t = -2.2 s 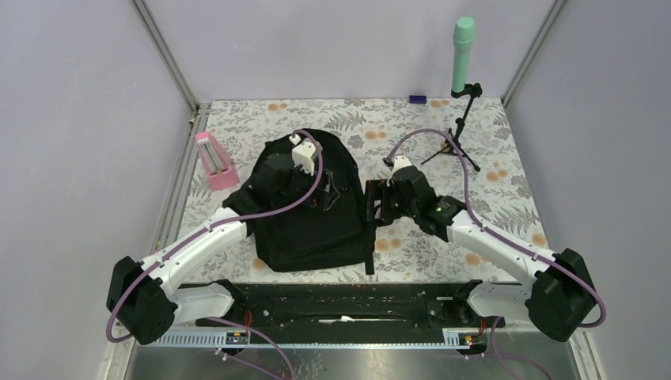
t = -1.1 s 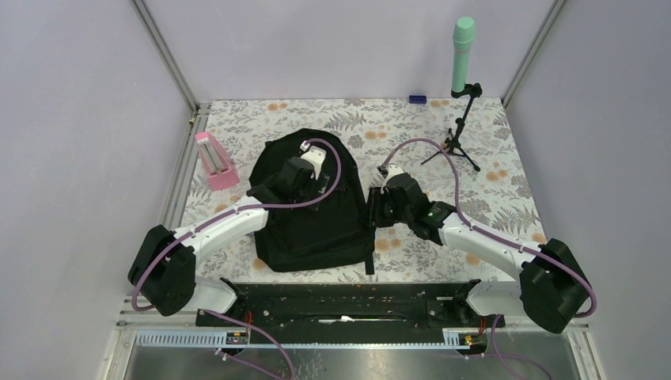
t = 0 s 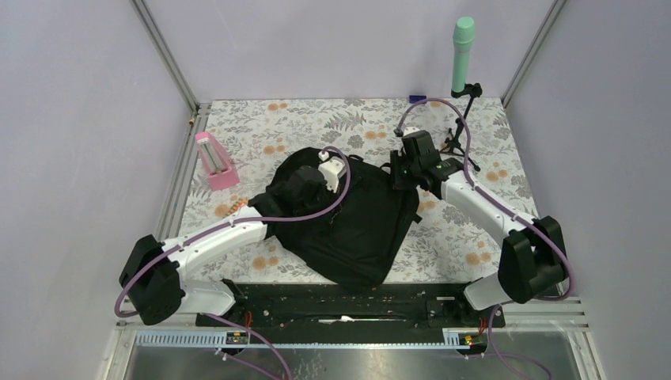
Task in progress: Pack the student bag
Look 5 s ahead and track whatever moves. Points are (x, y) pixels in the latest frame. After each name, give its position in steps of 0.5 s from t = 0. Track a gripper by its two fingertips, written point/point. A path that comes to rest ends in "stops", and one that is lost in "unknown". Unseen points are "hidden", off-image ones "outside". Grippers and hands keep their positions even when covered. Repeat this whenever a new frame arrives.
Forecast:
robot's left gripper: (341, 209)/(341, 209) (349, 209)/(349, 209) (344, 208)/(344, 208) (342, 209)/(342, 209) (341, 208)/(341, 208) (340, 208)/(340, 208) (348, 209)/(359, 212) (344, 197)/(351, 201) (355, 214)/(356, 214) (306, 187)/(332, 196) (258, 232)/(283, 228)
robot's right gripper: (388, 181)/(395, 181) (375, 188)/(397, 187) (348, 213)/(370, 211) (341, 207)/(368, 208) (352, 206)/(373, 206) (373, 207)/(373, 207) (376, 210)/(376, 210) (373, 211)/(373, 211) (373, 211)/(373, 211) (376, 211)/(376, 211) (376, 218)/(376, 218)

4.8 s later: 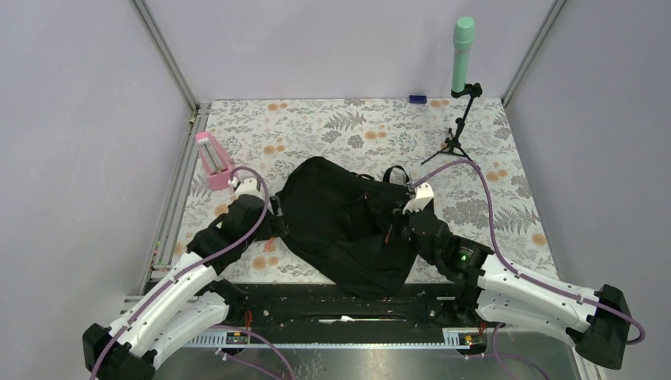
black backpack: (351, 225) (351, 226) (350, 227) (350, 227) (367, 223) (374, 222) stops
orange pen: (270, 238) (270, 238) hidden (273, 241) (281, 246) (288, 249) (290, 250) hidden (292, 261) stops
robot's left gripper: (259, 226)/(284, 222) (268, 238)/(283, 233) (259, 245)/(273, 236) (251, 239)/(269, 227) (248, 240)/(271, 227) (260, 245)/(281, 237) (274, 246)/(296, 244) (282, 250)/(305, 250) (288, 260)/(303, 258) (291, 264)/(301, 265) (294, 261)/(294, 262)
robot's right gripper: (376, 218)/(376, 218) (375, 219)/(375, 219) (374, 219)/(374, 219) (382, 217)/(382, 217) (406, 198)/(406, 198) (409, 196)/(409, 196) (406, 196)/(406, 196) stops

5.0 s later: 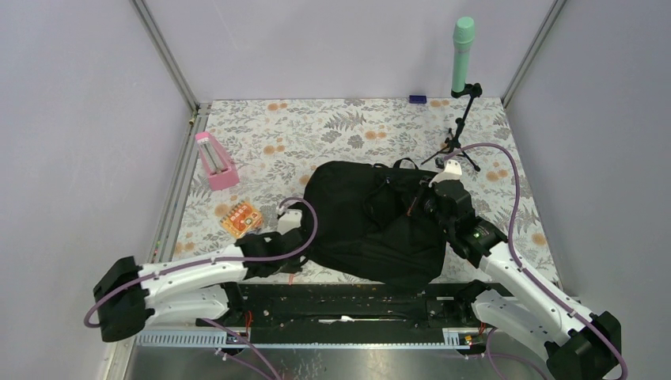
orange pen: (294, 266) (303, 218) (378, 220) (376, 220) (386, 209) (399, 213) stops
robot's left gripper: (293, 261)/(294, 261) (299, 233)/(300, 233) (378, 224)/(378, 224) (374, 225)/(374, 225) (395, 200)/(396, 200) (390, 204)/(406, 206) (371, 192)/(391, 199) (291, 187)/(319, 185) (245, 236)/(269, 224) (244, 244)/(262, 232) (251, 238)/(259, 232)

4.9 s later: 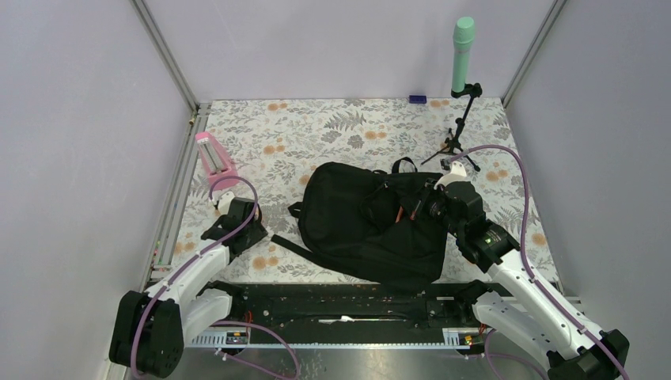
robot's left gripper: (250, 238)/(259, 232) (254, 235)/(257, 233) (255, 234)/(255, 234) (253, 234)/(259, 229) (254, 236)/(258, 230) (256, 235)/(259, 230) (259, 233)/(260, 231) (256, 233)/(256, 233) (259, 240)/(267, 233) (259, 237)/(272, 229) (266, 236)/(277, 231)

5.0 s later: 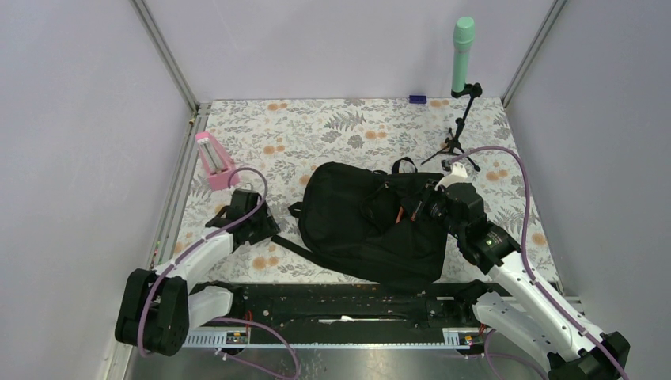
small blue and white item: hidden hidden hidden (275, 214) (345, 215) hidden (356, 225) (357, 225) (357, 226) (357, 226) (358, 214)
robot's left gripper: (266, 236)/(278, 231) (264, 234)/(274, 231) (270, 230)/(273, 229) (270, 223)/(273, 223) (342, 218)/(343, 218) (377, 218)/(381, 219) (343, 220)/(354, 220) (351, 218)/(361, 216) (357, 222)/(364, 221) (356, 224)/(356, 224) (346, 211)/(346, 211)

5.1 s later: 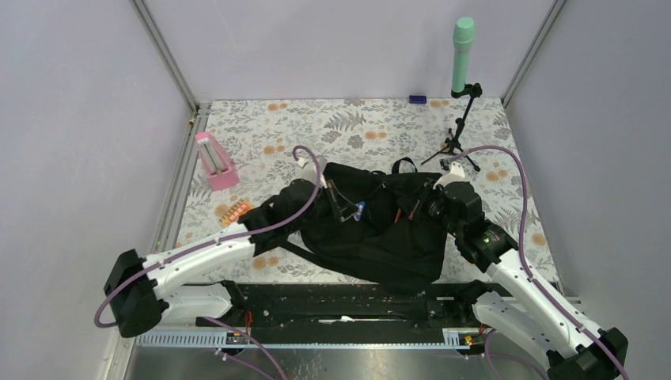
small blue and white item: (359, 211) (393, 214) (387, 214) (389, 220) stops
robot's left gripper: (358, 209)/(358, 209) (395, 212)/(395, 212) (388, 214)/(401, 216) (327, 196)/(352, 199) (249, 211)/(278, 211) (254, 213)/(275, 219) (256, 215)/(269, 219) (260, 217)/(264, 219) (260, 212)/(260, 212) (308, 205)/(308, 205) (384, 214)/(384, 214)

